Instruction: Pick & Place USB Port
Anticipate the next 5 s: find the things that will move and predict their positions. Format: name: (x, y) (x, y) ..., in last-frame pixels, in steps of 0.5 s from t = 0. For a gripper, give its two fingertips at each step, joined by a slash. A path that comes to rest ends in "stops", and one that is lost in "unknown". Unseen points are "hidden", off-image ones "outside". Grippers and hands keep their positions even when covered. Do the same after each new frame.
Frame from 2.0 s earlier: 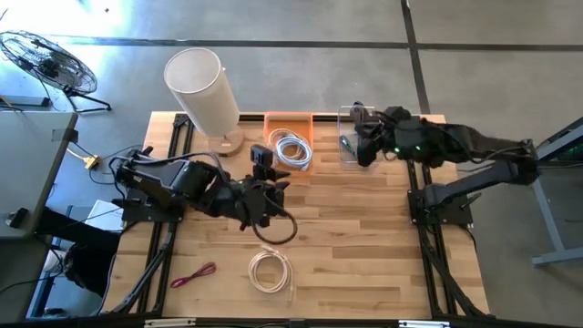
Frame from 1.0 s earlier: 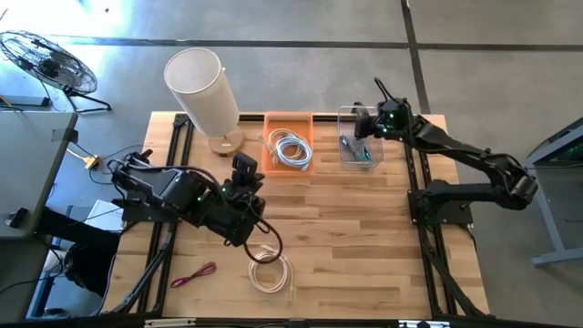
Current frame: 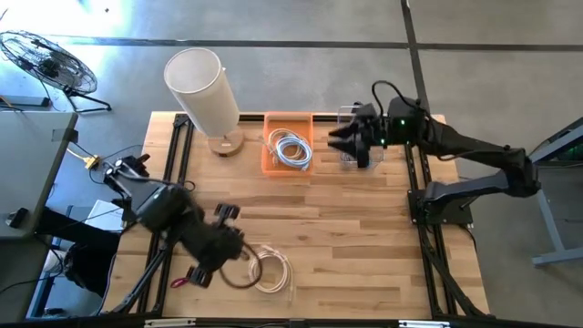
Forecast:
maroon bundled cable: (194, 274) hidden hidden hidden (194, 274) (194, 274) (194, 274) hidden (234, 218) (255, 210) (281, 190)
robot's left gripper: (236, 249)/(232, 257) (210, 266)/(209, 275) (196, 269)/(198, 276) (200, 268)/(202, 274) (196, 276)/(199, 282) (195, 272)/(197, 278) (197, 271)/(197, 272) (211, 265)/(211, 265) (244, 221)/(244, 221) (260, 214)/(260, 215) (287, 193)/(287, 193)
robot's right gripper: (326, 143)/(328, 134) (326, 189)/(324, 177) (338, 225)/(333, 211) (352, 250)/(343, 236) (357, 257)/(347, 243) (357, 258)/(347, 244) (355, 255)/(346, 241) (353, 250)/(344, 234) (349, 235)/(342, 218) (330, 231)/(325, 213) (317, 210)/(314, 193)

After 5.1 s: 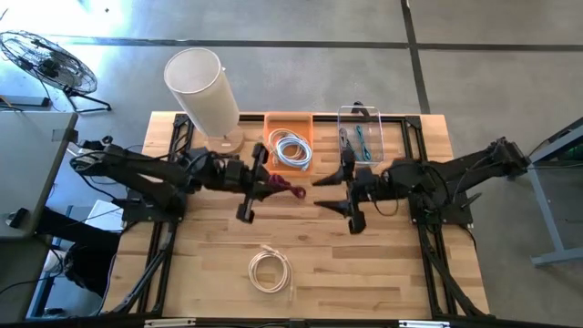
maroon bundled cable: (286, 186) (288, 182) (289, 182) (293, 180) (294, 179) (295, 178) (311, 165) (365, 117) (363, 120) hidden hidden
robot's left gripper: (289, 189)/(289, 189) (292, 180)/(292, 180) (293, 183)/(293, 183) (299, 187)/(299, 187) (298, 179)/(298, 179) (298, 180)/(297, 183) (296, 173)/(293, 183) (293, 161)/(292, 171) (291, 165)/(290, 174) (289, 189)/(287, 198) (287, 192)/(284, 201)
robot's right gripper: (314, 202)/(312, 186) (306, 184)/(304, 169) (296, 190)/(294, 176) (297, 191)/(294, 178) (297, 190)/(295, 179) (295, 180)/(295, 178) (307, 177)/(307, 176) (365, 133)/(366, 132) (357, 131)/(358, 131) (366, 135)/(368, 134) (358, 138)/(361, 135)

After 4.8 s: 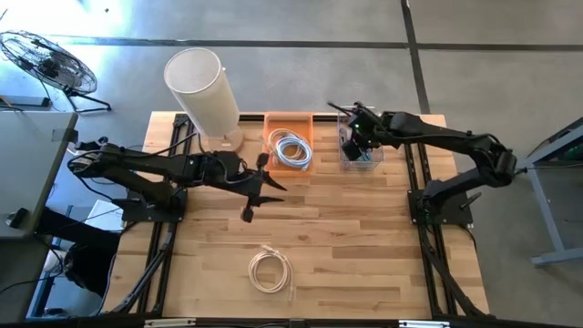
robot's left gripper: (287, 192)/(285, 201) (285, 194)/(282, 203) (253, 221)/(251, 228) (253, 228)/(253, 235) (249, 246)/(249, 253) (259, 244)/(262, 249) (269, 256)/(270, 258) (274, 257)/(274, 259) (268, 259)/(269, 261) (265, 253)/(269, 265) (262, 257)/(266, 273)
robot's right gripper: (359, 139)/(362, 137) (357, 140)/(363, 136) (338, 148)/(342, 141) (345, 183)/(347, 173) (340, 216)/(341, 205) (354, 223)/(352, 211) (359, 232)/(356, 220) (360, 235)/(357, 223) stops

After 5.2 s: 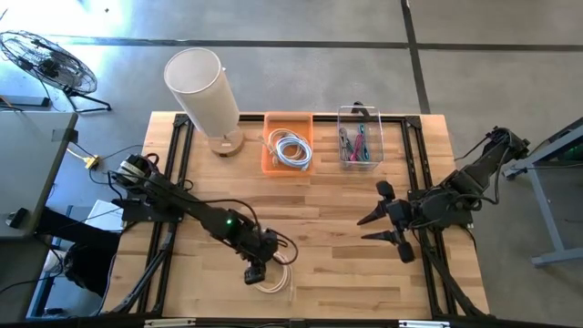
white coiled cable: (270, 271) (270, 271) (270, 271) (270, 271) (270, 270) (270, 270) (290, 237) (306, 160) (297, 146) (297, 136) (294, 134)
robot's left gripper: (264, 256)/(265, 273) (266, 239)/(266, 257) (276, 242)/(270, 260) (275, 249)/(268, 265) (270, 248)/(266, 264) (269, 248)/(268, 253) (286, 222)/(286, 227) (294, 141)/(296, 146) (286, 126)/(288, 131) (287, 123)/(291, 126) (283, 119)/(286, 121)
robot's right gripper: (361, 237)/(357, 225) (360, 235)/(357, 223) (357, 238)/(354, 227) (357, 239)/(354, 227) (356, 241)/(353, 230) (356, 241)/(353, 230) (354, 235)/(351, 224) (359, 232)/(357, 220) (377, 242)/(375, 233) (416, 227)/(412, 221) (418, 235)/(413, 229)

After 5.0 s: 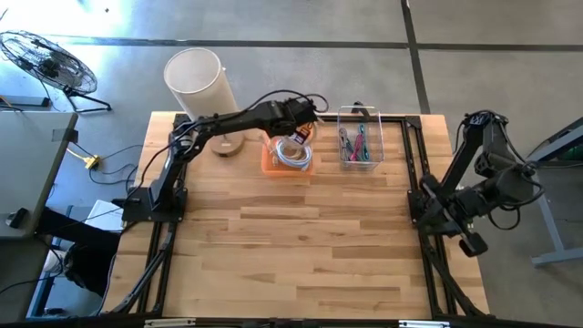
robot's left gripper: (283, 119)/(286, 121) (277, 117)/(280, 119) (273, 118)/(285, 125) (294, 115)/(302, 129) (351, 147)/(350, 168) (330, 160)/(330, 167) (276, 158)/(276, 158) (210, 138)/(210, 138) (193, 151)/(193, 151) (202, 170)/(202, 170) (207, 182)/(207, 182)
robot's right gripper: (418, 235)/(413, 229) (420, 232)/(416, 226) (418, 231)/(414, 225) (417, 225)/(413, 219) (419, 204)/(416, 198) (417, 181)/(417, 181) (423, 158)/(423, 158) (418, 141)/(418, 141) (417, 140)/(417, 140) (421, 127)/(421, 127) (415, 130)/(415, 130)

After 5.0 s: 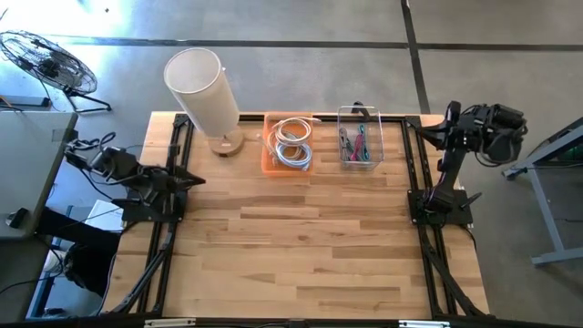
robot's left gripper: (207, 182)/(207, 182) (208, 195)/(208, 195) (212, 211)/(212, 211) (217, 220)/(217, 220) (220, 223)/(220, 223) (222, 219)/(222, 219) (226, 211)/(226, 211) stops
robot's right gripper: (415, 130)/(415, 130) (412, 133)/(412, 133) (407, 143)/(407, 143) (404, 149)/(404, 149) (402, 154)/(402, 154) (403, 164)/(403, 164) (400, 182)/(400, 182) (401, 214)/(401, 214) (396, 235)/(396, 235) (385, 243)/(385, 243) (372, 233)/(372, 233)

